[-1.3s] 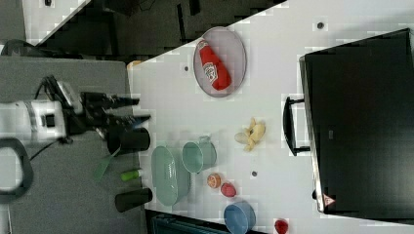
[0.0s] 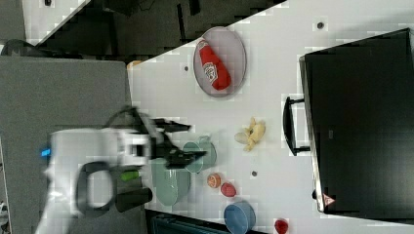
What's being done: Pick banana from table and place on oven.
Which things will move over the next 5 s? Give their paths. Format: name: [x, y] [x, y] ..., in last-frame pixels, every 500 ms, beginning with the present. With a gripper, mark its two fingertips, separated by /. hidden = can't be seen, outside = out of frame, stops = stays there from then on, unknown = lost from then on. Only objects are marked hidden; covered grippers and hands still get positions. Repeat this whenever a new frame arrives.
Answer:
yellow plush peeled banana: [252, 134] [252, 134] [252, 134] [252, 134] [253, 131] [225, 127] [184, 123] [183, 122] [288, 129] [354, 134] [349, 134]
black two-finger gripper: [191, 127]/[206, 153] [214, 124]/[229, 145] [229, 128]/[243, 146] [239, 133]/[249, 147] [242, 134]/[249, 141] [214, 130]/[220, 138] [172, 124]/[179, 136] [171, 122]/[178, 136] [275, 127]/[280, 143] [320, 131]/[326, 149] [258, 133]/[273, 157]

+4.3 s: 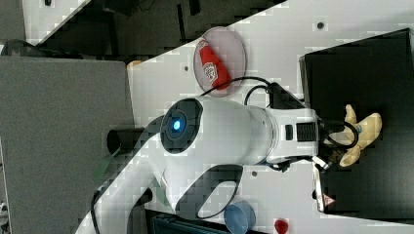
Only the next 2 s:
yellow plush peeled banana: [355, 134] [351, 134] [347, 133] stops
black two-finger gripper: [342, 130]/[345, 147] [280, 132]/[292, 154] [218, 134]/[239, 162] [152, 128]/[168, 158] [116, 120]/[120, 149]

